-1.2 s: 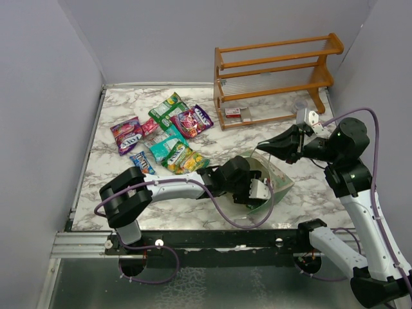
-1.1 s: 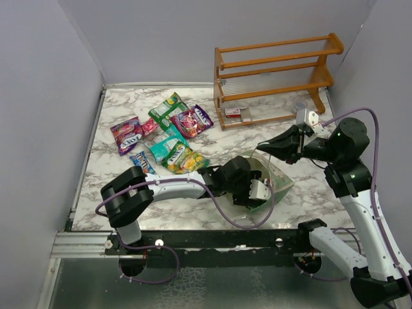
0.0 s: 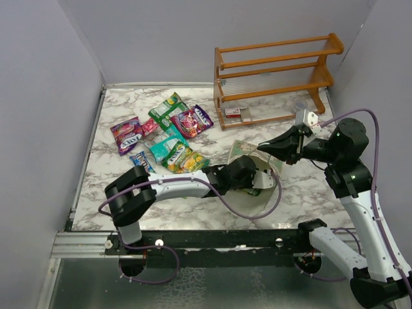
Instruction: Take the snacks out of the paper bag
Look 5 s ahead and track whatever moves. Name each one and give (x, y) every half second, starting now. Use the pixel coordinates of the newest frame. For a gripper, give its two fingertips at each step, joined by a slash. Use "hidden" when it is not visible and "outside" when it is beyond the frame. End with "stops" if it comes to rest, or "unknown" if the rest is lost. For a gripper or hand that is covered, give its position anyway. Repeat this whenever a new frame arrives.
green patterned paper bag: (254, 178) (254, 179) (255, 176) (256, 173) (255, 168) (253, 163) (255, 174) (256, 175) (258, 169) (260, 158) (266, 144)
green candy packet: (255, 184) (259, 178) (259, 174) (259, 171) (259, 166) (257, 160) hidden (261, 174) (260, 158) (247, 120) (225, 93)
robot's left gripper: (247, 174)/(247, 175) (249, 177)/(249, 185) (250, 181)/(249, 190) (252, 173)/(250, 190) (251, 167)/(251, 177) (249, 166)/(249, 166) (254, 169)/(254, 169) (252, 175)/(252, 176) (247, 161)/(248, 161) (232, 127)/(232, 128) (186, 92)/(187, 92)
robot's right gripper: (258, 146)/(258, 145) (258, 146)/(258, 146) (257, 146)/(258, 145) (257, 146)/(258, 146) (257, 147)/(257, 146) (257, 146)/(257, 145) (257, 143)/(257, 143) (260, 137)/(261, 136) (269, 127)/(270, 126) (278, 117)/(278, 117) (300, 115)/(301, 115)

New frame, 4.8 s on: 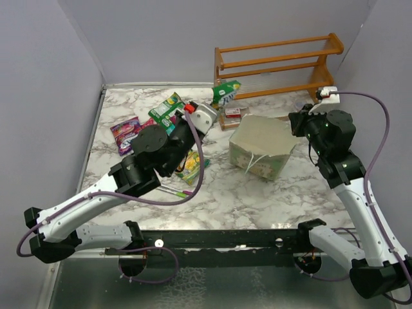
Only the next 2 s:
green patterned paper bag: (263, 147) (270, 140) stops
green candy packet: (225, 93) hidden (164, 116) (168, 115) (170, 114)
robot's left gripper: (209, 104)/(210, 105) (164, 100)/(165, 100) (160, 109)/(161, 109) (140, 114)/(161, 110) (168, 97)/(192, 104)
robot's right gripper: (291, 114)/(292, 114) (298, 114)/(303, 115) (293, 99)/(321, 101) (303, 99)/(334, 97) (296, 97)/(325, 96)

